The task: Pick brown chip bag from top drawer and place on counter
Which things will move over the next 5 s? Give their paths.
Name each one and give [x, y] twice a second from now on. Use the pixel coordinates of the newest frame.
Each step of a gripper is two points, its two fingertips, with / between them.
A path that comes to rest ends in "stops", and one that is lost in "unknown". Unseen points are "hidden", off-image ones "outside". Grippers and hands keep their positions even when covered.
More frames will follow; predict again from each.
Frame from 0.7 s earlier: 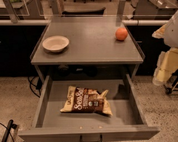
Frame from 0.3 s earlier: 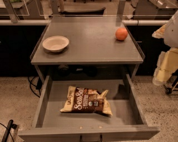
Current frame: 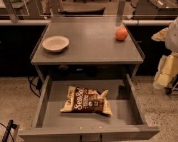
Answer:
robot gripper: [152, 38]/[157, 87] [146, 56]/[150, 98] [137, 64]/[139, 102] [126, 67]/[127, 103] [117, 71]/[115, 105] [108, 76]/[103, 110] [103, 81]/[94, 113] [100, 84]/[91, 114] [98, 84]/[89, 113] [97, 84]/[89, 110] [95, 87]/[88, 106]

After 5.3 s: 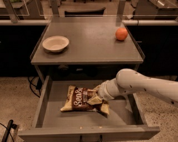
brown chip bag: [86, 100] [86, 99] [86, 99] [88, 95] [91, 86] [94, 79] [96, 73] [94, 60] [93, 48] [91, 42] [92, 40]
robot gripper: [93, 89]/[88, 103] [93, 89]/[88, 100] [93, 89]/[88, 100] [95, 85]/[90, 96] [99, 75]/[93, 85] [102, 66]/[95, 78] [104, 58]/[97, 71] [102, 46]/[96, 59] [100, 35]/[94, 46] [98, 29]/[92, 40] [99, 27]/[93, 38]

